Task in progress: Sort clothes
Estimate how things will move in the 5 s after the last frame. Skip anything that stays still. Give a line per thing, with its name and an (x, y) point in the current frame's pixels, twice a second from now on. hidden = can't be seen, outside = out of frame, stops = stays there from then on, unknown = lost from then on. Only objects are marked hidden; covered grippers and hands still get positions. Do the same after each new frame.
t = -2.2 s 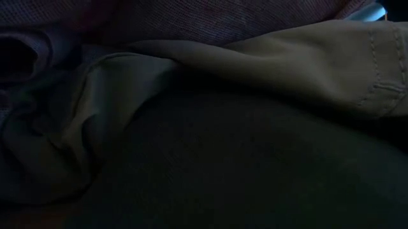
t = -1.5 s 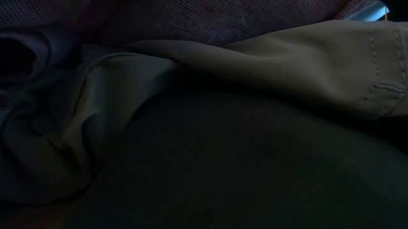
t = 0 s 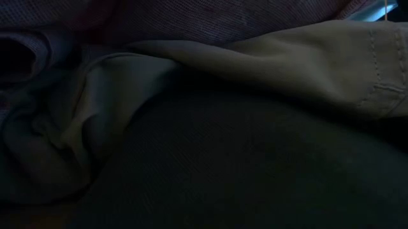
pink knit garment: (156, 31) (156, 31) (156, 31) (156, 31) (156, 31) (159, 31) (167, 30) stops

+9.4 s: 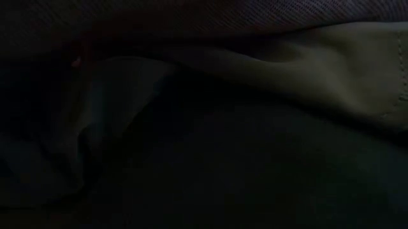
pink knit garment: (167, 25) (168, 25) (169, 24) (171, 25) (179, 27) (180, 25) (179, 16) (190, 15) (200, 14) (203, 18) (196, 25)
khaki garment: (207, 96) (206, 96) (205, 95) (207, 95) (213, 97) (217, 99) (214, 98) stops

